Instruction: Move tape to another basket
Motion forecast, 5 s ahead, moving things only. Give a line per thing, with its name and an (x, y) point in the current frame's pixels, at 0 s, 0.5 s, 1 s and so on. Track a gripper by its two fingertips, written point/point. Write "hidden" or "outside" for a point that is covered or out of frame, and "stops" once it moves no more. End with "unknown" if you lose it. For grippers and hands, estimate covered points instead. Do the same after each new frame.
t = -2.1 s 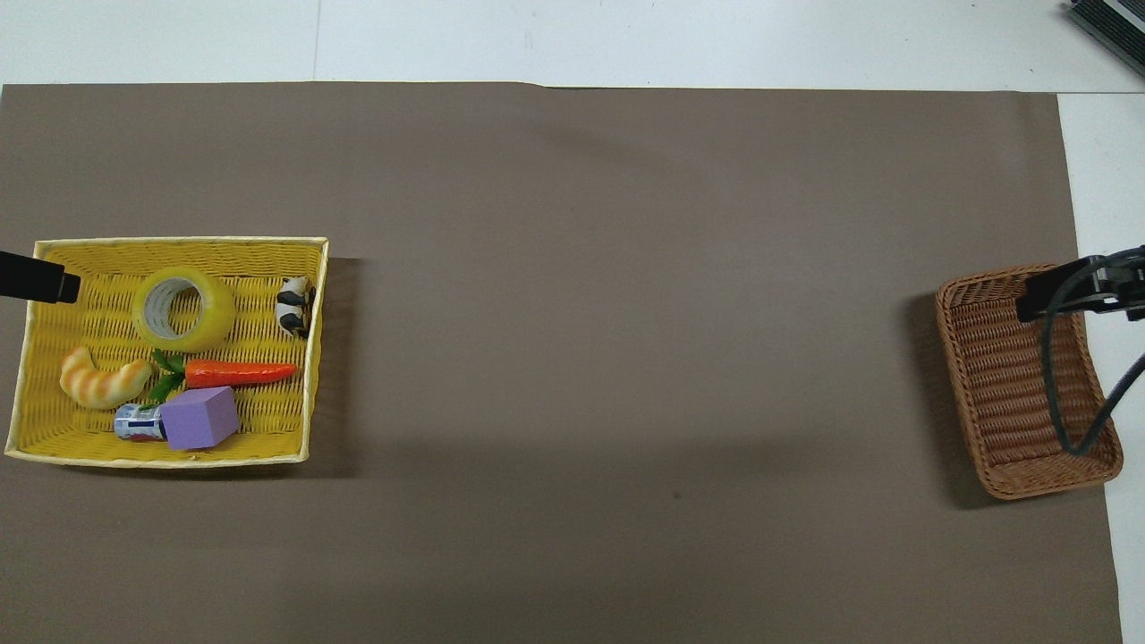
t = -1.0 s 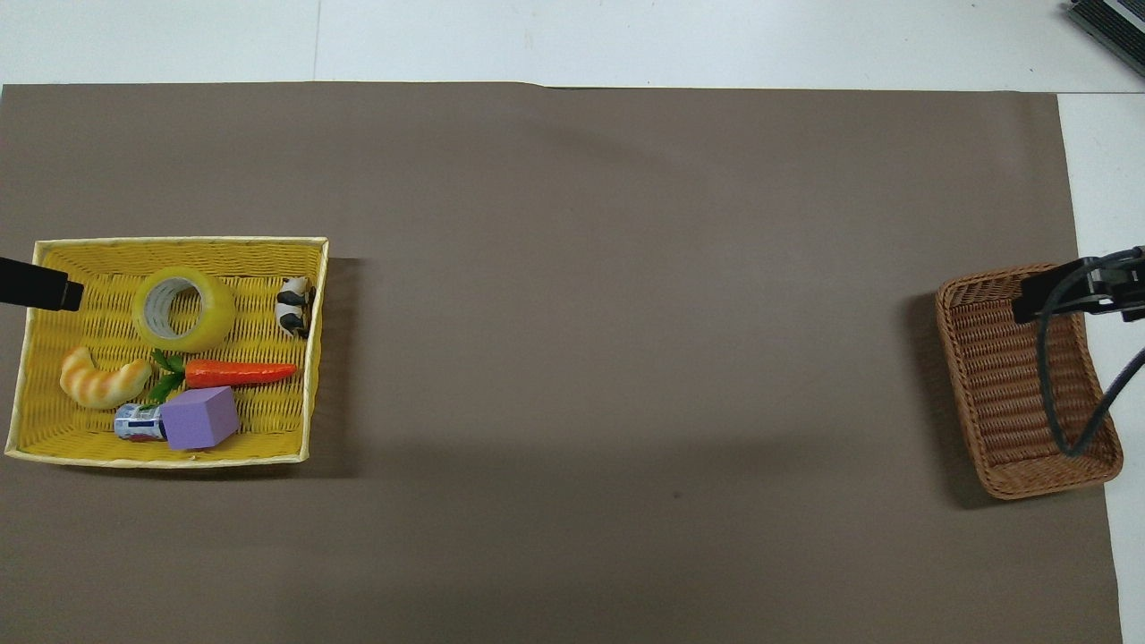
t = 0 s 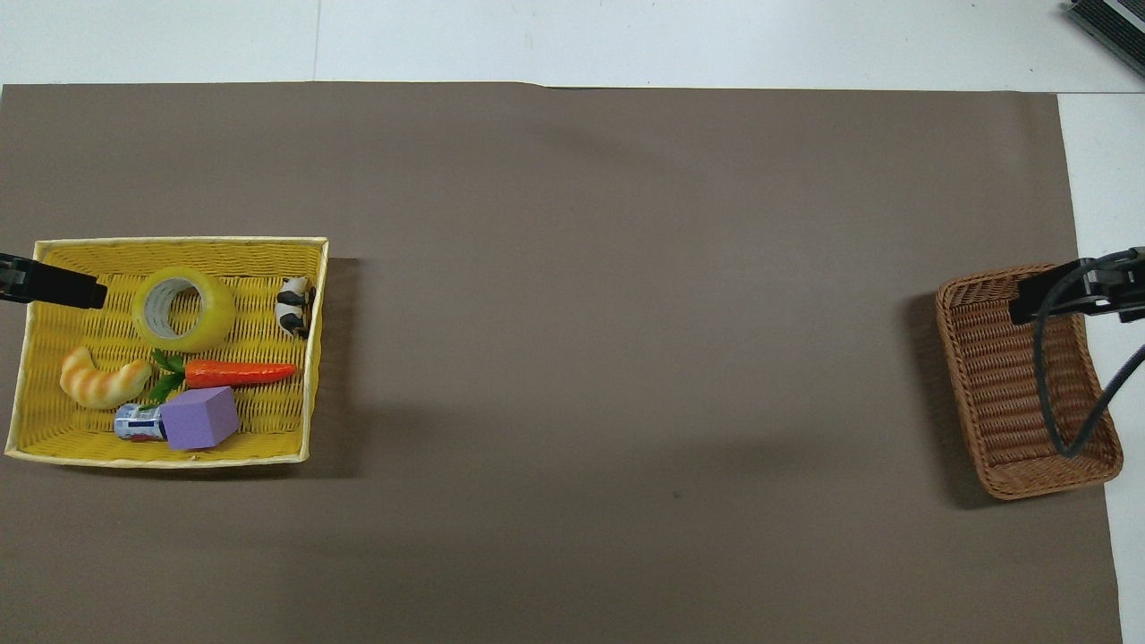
yellow tape roll: (184, 310) (184, 310) (184, 310) (184, 310) (184, 310) (186, 312) (190, 310) (223, 295) (307, 291) (412, 306) (481, 328)
robot's left gripper: (93, 295)/outside (105, 296)/(20, 284) (124, 297)/(49, 287) (142, 298)/(75, 294) (174, 319)/(112, 317) (169, 322)/(143, 321) (158, 308)/(143, 307) (169, 286)/(153, 285) (279, 287)/(264, 286) (386, 303)/(371, 303) (456, 328)/(441, 329)
robot's right gripper: (1121, 309)/(1020, 311) (1120, 310)/(1019, 312) (1120, 310)/(1018, 313) (1120, 310)/(1019, 313) (1120, 311)/(1019, 313) (1113, 315)/(1013, 317) (1103, 327)/(1005, 329) (1056, 331)/(967, 331) (912, 320)/(844, 317) (804, 319)/(745, 314) (692, 334)/(629, 338)

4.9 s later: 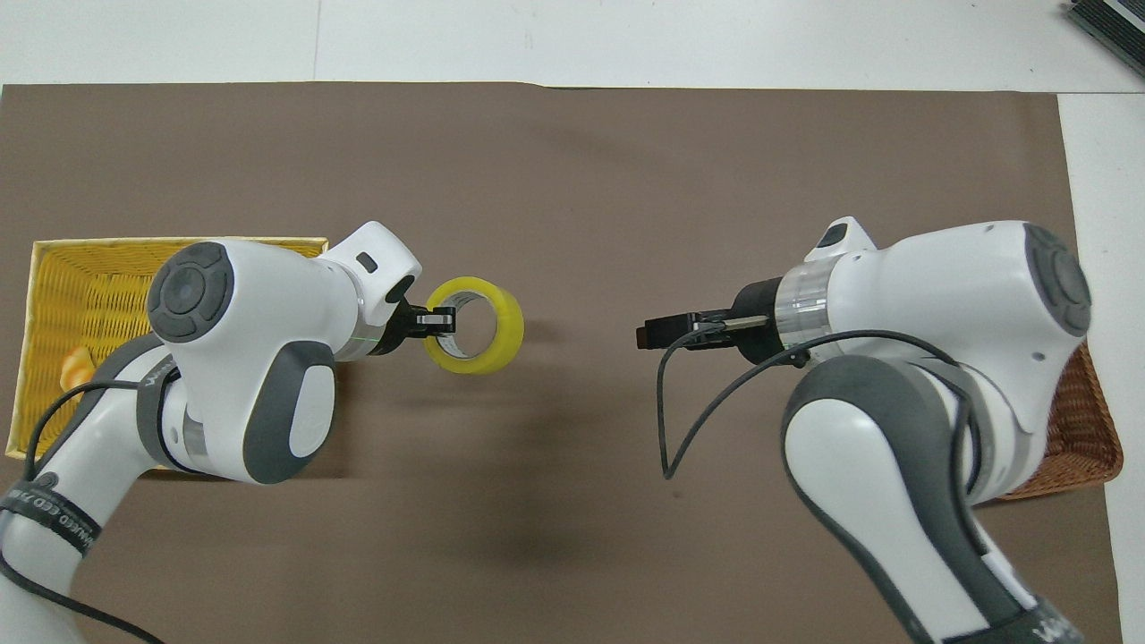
yellow tape roll: (472, 326) (547, 342) (589, 333) (598, 313) (605, 322) (622, 336) (710, 333) (793, 338) (929, 351) (1042, 375) (1064, 399)
robot's left gripper: (449, 325)/(434, 326) (523, 341)/(508, 343) (563, 333)/(547, 336) (570, 315)/(554, 318) (571, 312)/(551, 317) (557, 289)/(492, 307) (458, 277)/(388, 282) (297, 244)/(215, 234) (177, 255)/(80, 236) (134, 288)/(27, 266) (135, 301)/(28, 278)
robot's right gripper: (702, 335)/(639, 338) (655, 330)/(591, 329) (652, 321)/(591, 317) (626, 323)/(614, 322) (619, 329)/(618, 329) (640, 348)/(639, 348) (725, 344)/(724, 344) (808, 349)/(807, 349) (938, 359)/(938, 359) (1094, 391)/(1093, 391) (1086, 403)/(1079, 404)

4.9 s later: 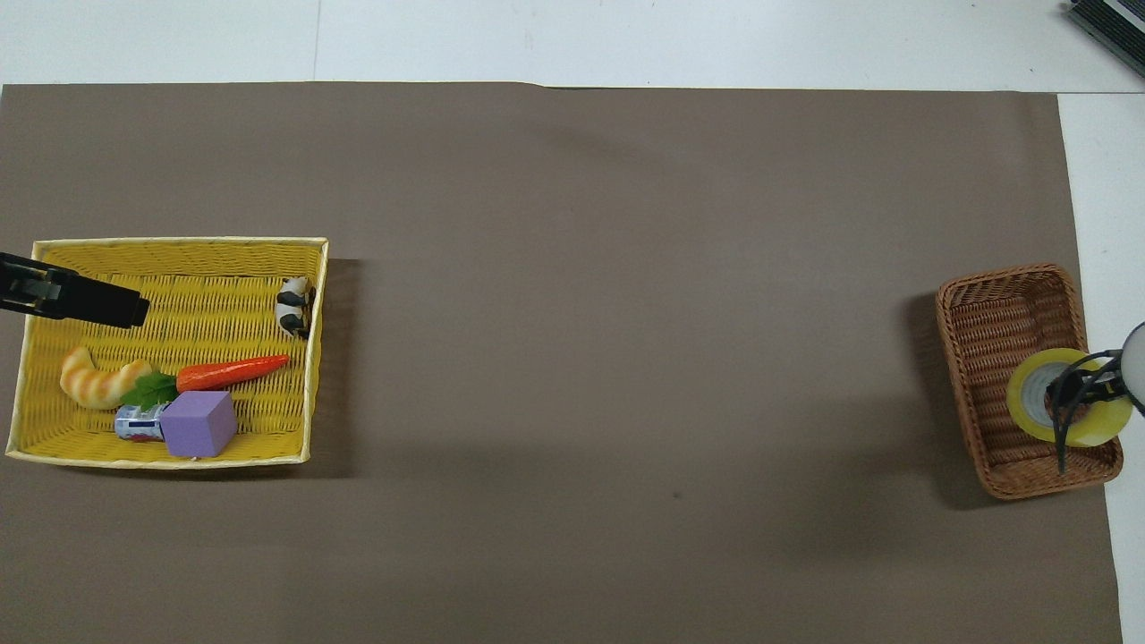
yellow tape roll: (1068, 397) (1051, 402) (1039, 404) (1041, 421) stops
robot's left gripper: (135, 310)/(29, 287) (134, 291)/(27, 269) (135, 291)/(28, 268) (132, 291)/(25, 268) (119, 289)/(12, 269) stops
robot's right gripper: (1091, 404)/(1090, 404) (1109, 398)/(1058, 402) (1122, 392)/(1047, 399) (1114, 397)/(1045, 397) (1112, 361)/(1045, 364) (1079, 290)/(1000, 296) (1056, 260)/(969, 260) (1075, 258)/(985, 255) (1119, 282)/(1021, 278) outside/(1048, 306) outside/(1046, 309)

